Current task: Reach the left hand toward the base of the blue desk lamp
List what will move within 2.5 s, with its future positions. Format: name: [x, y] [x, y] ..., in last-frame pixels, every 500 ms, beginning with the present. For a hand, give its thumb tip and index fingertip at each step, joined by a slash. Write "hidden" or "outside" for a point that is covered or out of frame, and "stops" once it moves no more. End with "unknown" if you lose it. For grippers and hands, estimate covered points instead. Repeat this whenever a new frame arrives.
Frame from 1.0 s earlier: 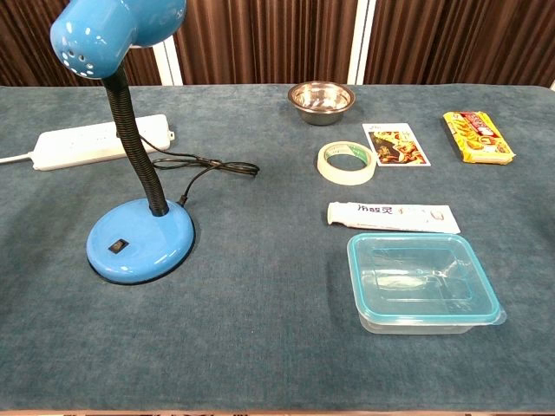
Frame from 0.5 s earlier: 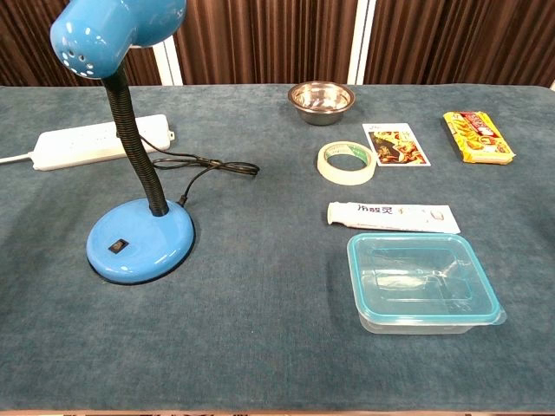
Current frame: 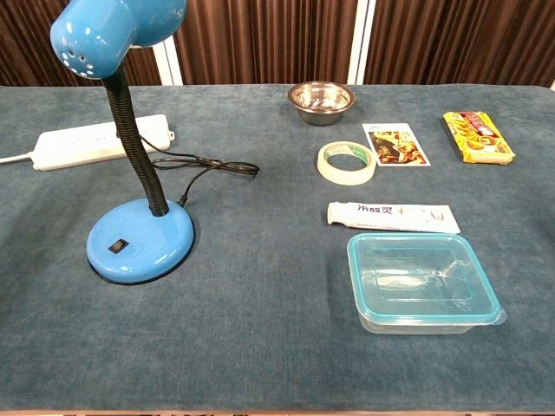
left robot hand with orange thumb: outside outside [17, 271]/[76, 231] [55, 276]/[108, 238] [64, 279]/[117, 242] [70, 283]/[123, 245]

